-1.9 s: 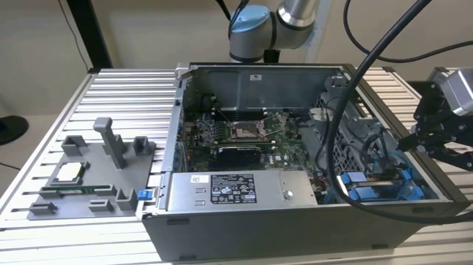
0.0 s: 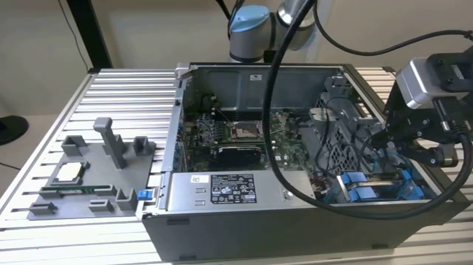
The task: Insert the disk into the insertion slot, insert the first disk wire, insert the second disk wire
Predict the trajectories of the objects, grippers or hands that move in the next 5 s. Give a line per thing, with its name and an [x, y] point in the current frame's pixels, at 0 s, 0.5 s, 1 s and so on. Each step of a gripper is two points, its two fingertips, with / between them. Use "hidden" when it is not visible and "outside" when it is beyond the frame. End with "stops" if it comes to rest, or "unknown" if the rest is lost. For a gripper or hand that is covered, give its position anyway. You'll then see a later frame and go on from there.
gripper: [379, 141]/[379, 141] [376, 142]/[376, 142] [381, 150]/[381, 150] [384, 160]/[384, 160] [389, 168]/[389, 168] stops

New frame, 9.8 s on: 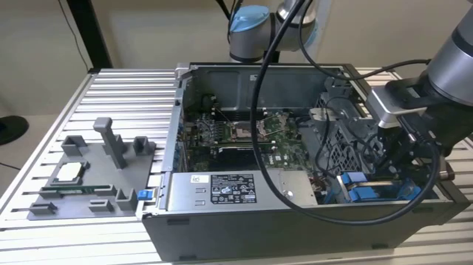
gripper: [383, 168]/[383, 168] [383, 169]/[383, 169] [382, 170]/[382, 170] [380, 172]/[380, 172] [380, 172]/[380, 172] [376, 163]/[387, 180] [371, 146]/[398, 192] [374, 142]/[402, 188] [377, 135]/[407, 182] [382, 128]/[413, 175] [387, 120]/[420, 167]

